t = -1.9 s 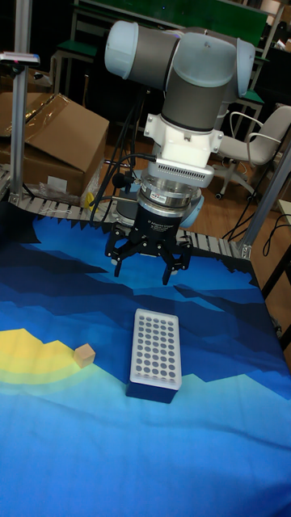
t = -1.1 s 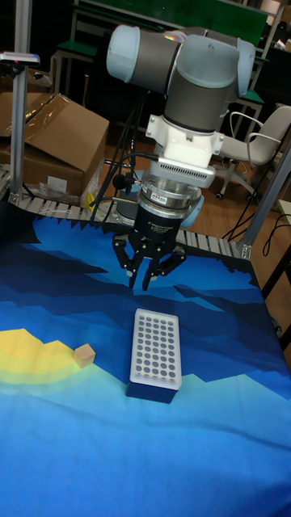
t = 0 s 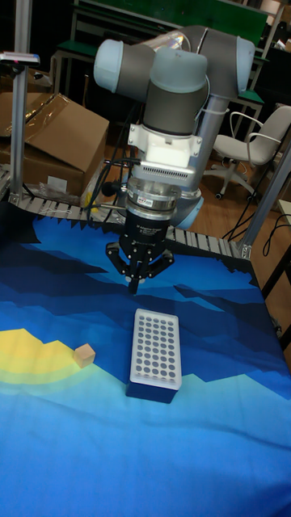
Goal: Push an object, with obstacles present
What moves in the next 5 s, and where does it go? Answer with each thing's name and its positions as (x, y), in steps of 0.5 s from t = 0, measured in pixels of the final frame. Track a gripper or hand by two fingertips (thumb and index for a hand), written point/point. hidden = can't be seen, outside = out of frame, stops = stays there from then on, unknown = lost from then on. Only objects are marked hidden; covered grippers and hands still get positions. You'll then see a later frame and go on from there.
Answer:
small wooden cube: (85, 355) (85, 355) (85, 355) (85, 355) (85, 355) (85, 355) (85, 355) (85, 357) (85, 359) (84, 364) (84, 368)
black two-finger gripper: (130, 293)/(135, 294) (126, 289)/(130, 290) (118, 287)/(122, 288) (101, 302)/(105, 302) (80, 326)/(84, 327) (77, 336)/(81, 336) (79, 341)/(82, 341) (80, 347)/(84, 347) (82, 353)/(86, 354) (81, 356)/(85, 357) (82, 360)/(86, 361)

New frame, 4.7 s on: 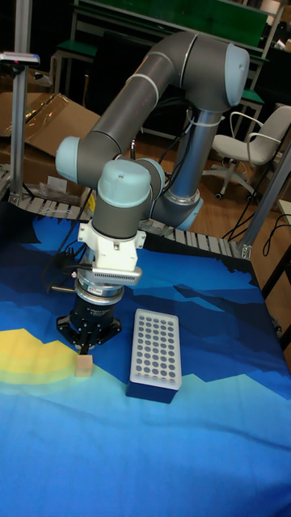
small wooden cube: (84, 366) (84, 370) (83, 377) (81, 388) (79, 399) (83, 401) (89, 402) (93, 403) (112, 407) (131, 412) (149, 417)
black two-finger gripper: (81, 358)/(85, 358) (82, 362)/(86, 362) (80, 368)/(84, 369) (74, 377)/(79, 378) (68, 386)/(73, 387) (71, 393)/(75, 393) (75, 399)/(79, 399) (78, 403)/(82, 404) (97, 408)/(102, 408) (117, 412)/(122, 413) (135, 417)/(140, 418)

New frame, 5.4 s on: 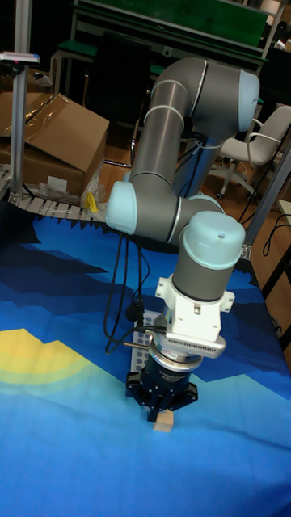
small wooden cube: (164, 420) (176, 421) (188, 422) (189, 421) (189, 421) (189, 421) (191, 423) (194, 426) (196, 428) stops
black two-finger gripper: (149, 420)/(154, 421) (161, 421)/(166, 422) (173, 421)/(177, 422) (169, 421)/(173, 422) (170, 417)/(174, 418) (171, 413)/(175, 414) (174, 412)/(178, 413) (180, 414)/(184, 414) (183, 414)/(187, 415) (181, 415)/(186, 415) (181, 417)/(185, 418)

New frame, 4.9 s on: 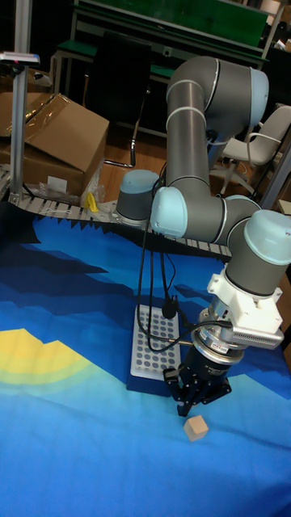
small wooden cube: (196, 428) (197, 432) (199, 435) (199, 431) (198, 427) (198, 423) (197, 408) (197, 402) stops
blue and white tube rack box: (154, 351) (137, 364) (121, 377) (120, 389) (120, 401) (120, 413) stops
black two-finger gripper: (180, 415)/(185, 416) (183, 426)/(187, 427) (185, 437)/(190, 437) (189, 439)/(194, 439) (193, 441)/(198, 441) (197, 443)/(202, 443) (196, 427)/(201, 428) (192, 423)/(197, 423) (188, 422)/(192, 422) (184, 421)/(188, 422) (177, 410)/(182, 411)
human hand: outside outside (152, 364)/(130, 343) (171, 381)/(150, 366) (190, 398)/(171, 389) (208, 415)/(192, 412) (208, 400)/(192, 396) outside outside outside (216, 374)/(208, 374)

